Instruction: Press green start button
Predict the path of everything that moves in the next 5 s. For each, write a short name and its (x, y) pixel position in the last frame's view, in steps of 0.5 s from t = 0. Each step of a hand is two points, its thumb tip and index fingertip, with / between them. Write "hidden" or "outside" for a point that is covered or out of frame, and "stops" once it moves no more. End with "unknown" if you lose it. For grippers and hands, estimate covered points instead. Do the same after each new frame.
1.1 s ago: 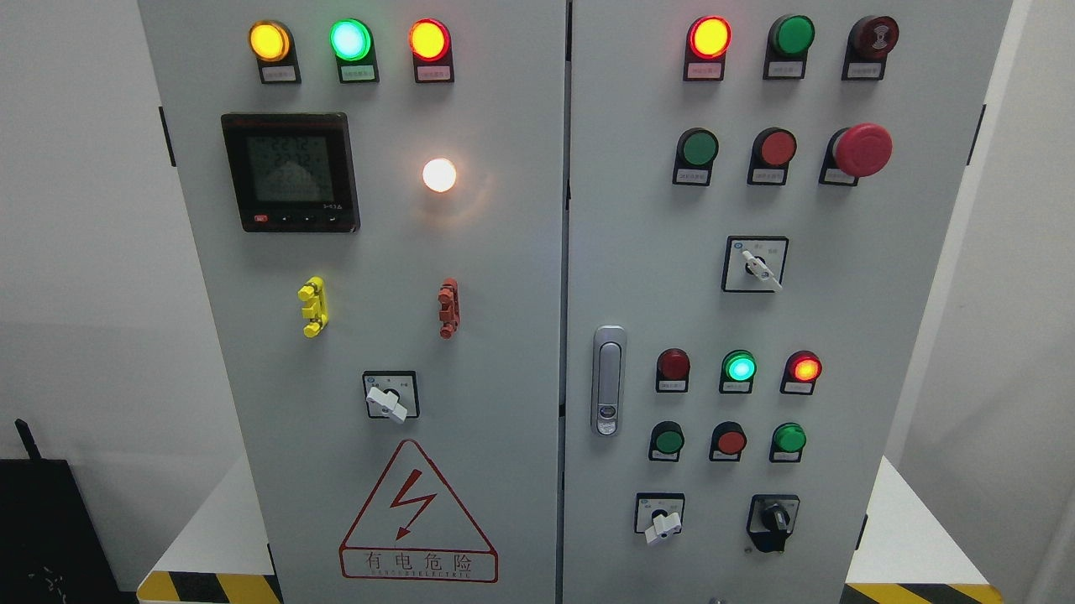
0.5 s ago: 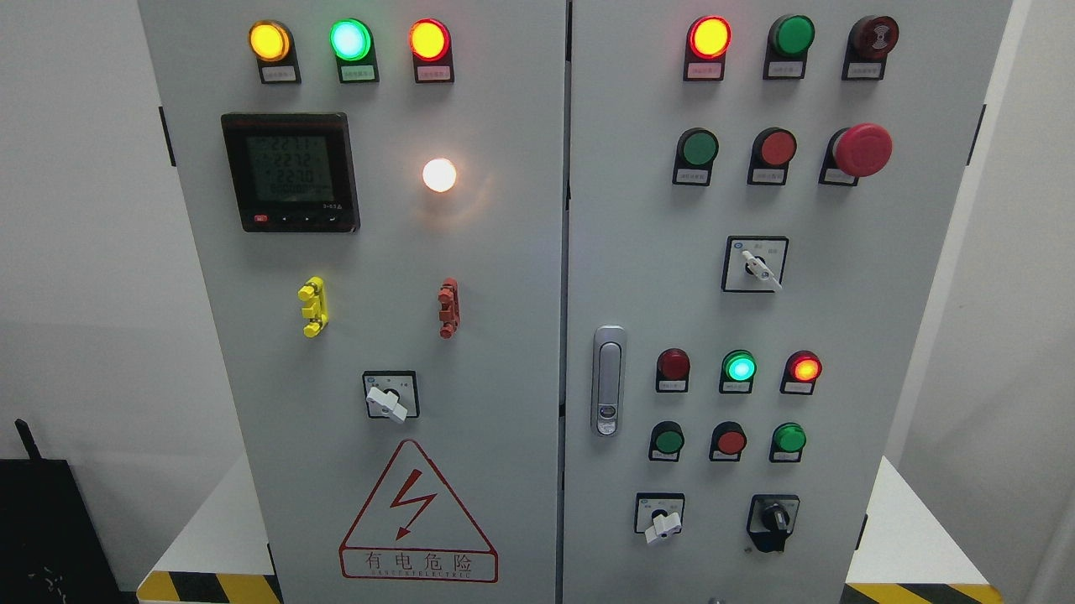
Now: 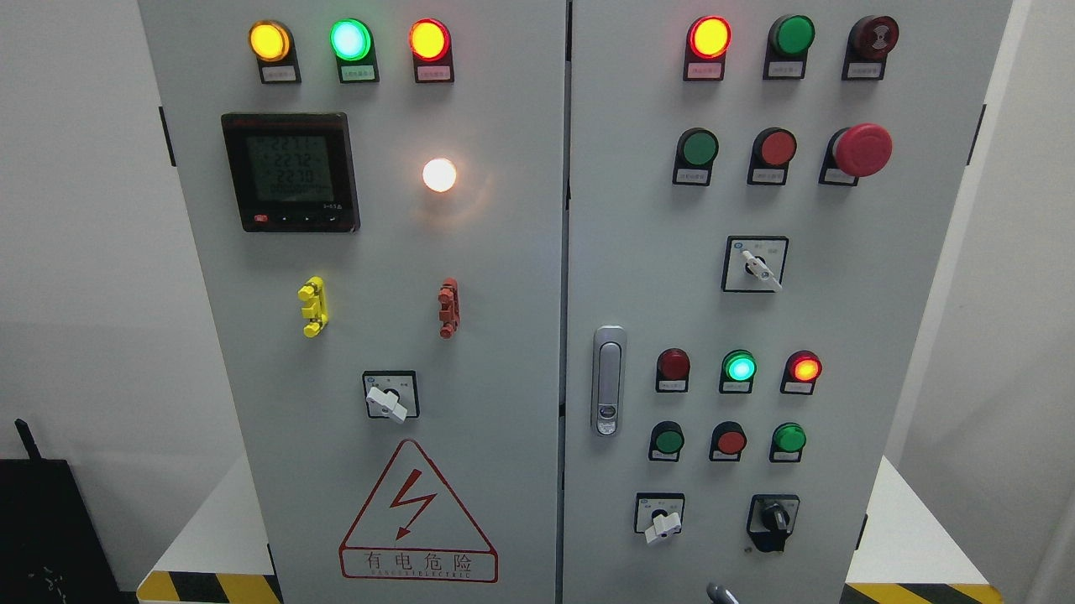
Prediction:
right robot hand: (692, 602)/(710, 589) (697, 602)/(724, 555) (699, 602)/(736, 535) (697, 602)/(734, 528) (695, 597)/(736, 504) (695, 577)/(733, 483) (685, 557)/(717, 468) (667, 542)/(695, 458) (655, 534)/(680, 450) (647, 527)/(669, 443) (642, 521)/(663, 441)

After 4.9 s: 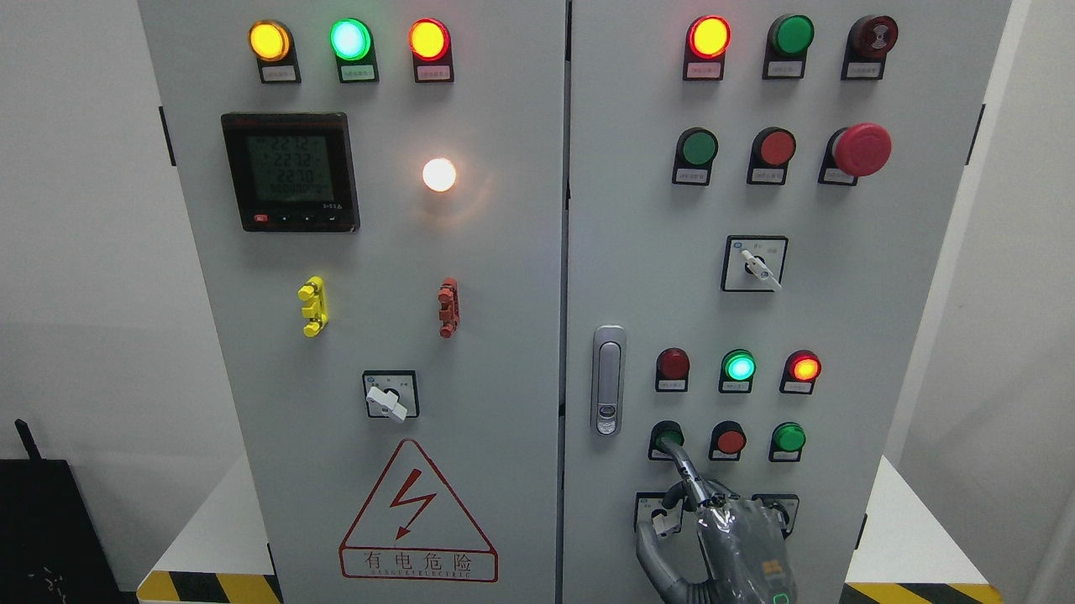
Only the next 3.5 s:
right robot hand: (642, 522)/(663, 441) (642, 518)/(663, 440) (644, 520)/(663, 441) (656, 528)/(674, 449) (682, 547)/(704, 470) (688, 565)/(711, 485) (690, 581)/(713, 500) (691, 598)/(715, 514)

